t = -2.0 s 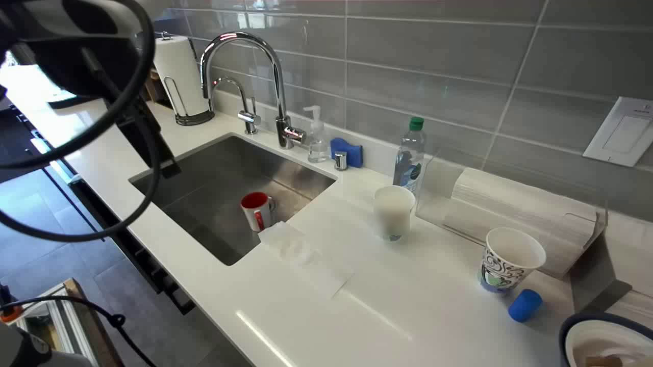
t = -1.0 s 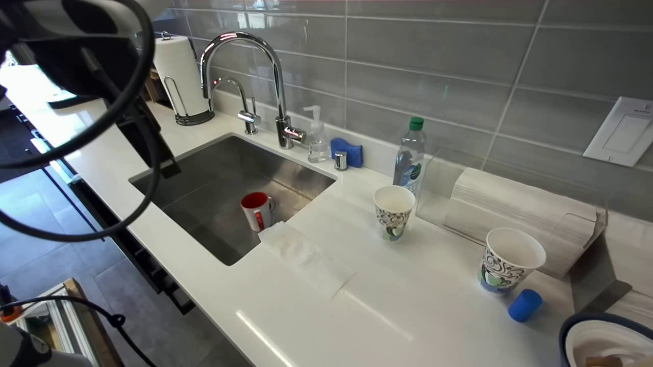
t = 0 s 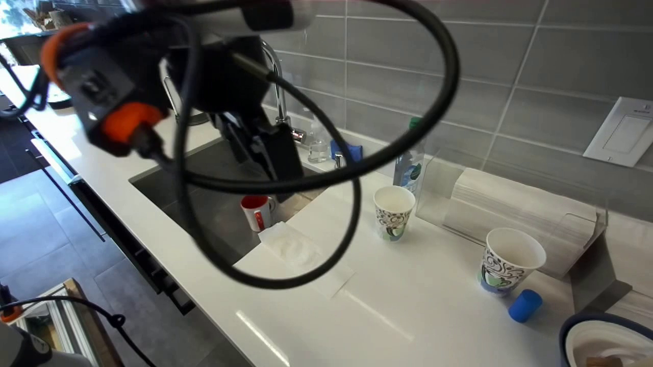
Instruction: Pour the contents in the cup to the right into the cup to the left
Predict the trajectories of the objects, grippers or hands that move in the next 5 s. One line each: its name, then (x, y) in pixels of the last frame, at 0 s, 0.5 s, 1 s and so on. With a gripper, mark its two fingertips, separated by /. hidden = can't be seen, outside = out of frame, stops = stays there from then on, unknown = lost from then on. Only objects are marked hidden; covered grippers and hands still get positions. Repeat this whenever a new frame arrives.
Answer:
large patterned paper cup: (509, 261) (509, 261) (509, 261) (509, 261) (509, 261) (509, 261) (509, 261) (510, 262) (506, 252) (498, 237) (468, 220)
gripper: (284, 196)/(247, 160) (383, 204)/(335, 172) (450, 215)/(399, 180) (477, 219)/(426, 183) (497, 218)/(446, 183) (499, 246)/(453, 217) (510, 253)/(464, 226) (499, 253)/(478, 241) (492, 245)/(490, 244) (478, 219)/(476, 218) (452, 198)/(450, 197)

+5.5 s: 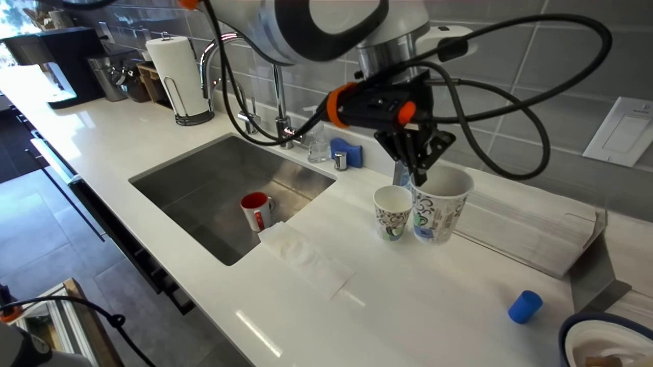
large patterned paper cup: (440, 204) (387, 185) (365, 162) (373, 161) (375, 163) (373, 161) (370, 155) (367, 152) (373, 149) (374, 144) (375, 138)
gripper: (421, 183)/(419, 182) (372, 164)/(371, 163) (360, 141)/(359, 140) (373, 144)/(372, 142) (382, 146)/(382, 145) (380, 145)/(380, 143) (380, 139)/(380, 137) (379, 138)/(379, 137) (387, 136)/(388, 135) (390, 131)/(390, 130) (390, 127)/(390, 125)

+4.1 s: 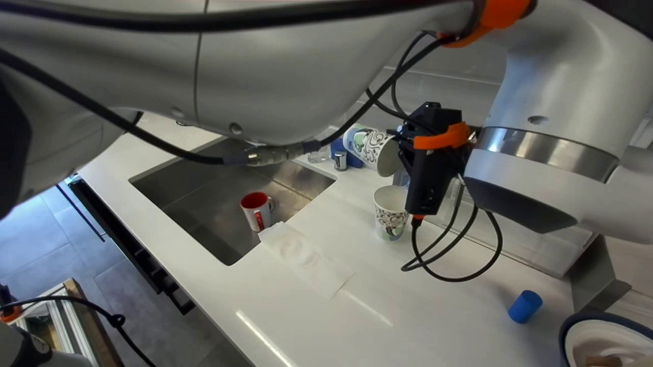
gripper: (388, 136)/(389, 134) (390, 130)/(390, 129) (390, 127)/(390, 125) (394, 125)/(395, 123) (394, 125)/(395, 124) (394, 125)/(395, 123) (394, 125)/(394, 123) (391, 117)/(392, 115) (391, 104)/(392, 102) (391, 110)/(392, 109) (389, 130)/(389, 128)

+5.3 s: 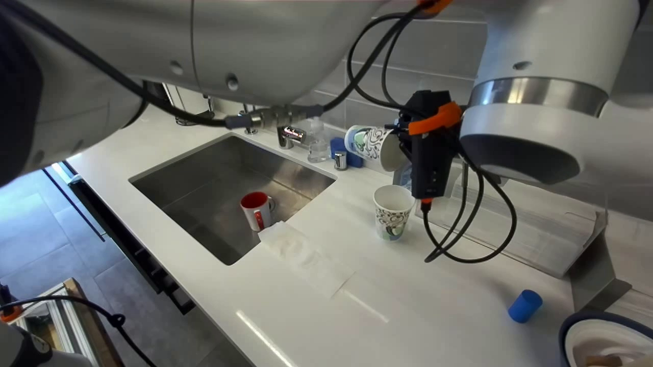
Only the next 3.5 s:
large patterned paper cup: (377, 146) (395, 154) (412, 162) (432, 163) (452, 180) (471, 217) (474, 256) (466, 264)
gripper: (387, 131)/(387, 130) (393, 137)/(393, 136) (408, 145)/(407, 144) (416, 150)/(415, 149) (433, 155)/(431, 154) (452, 196)/(450, 195) (459, 239)/(457, 238) (461, 245)/(441, 235)

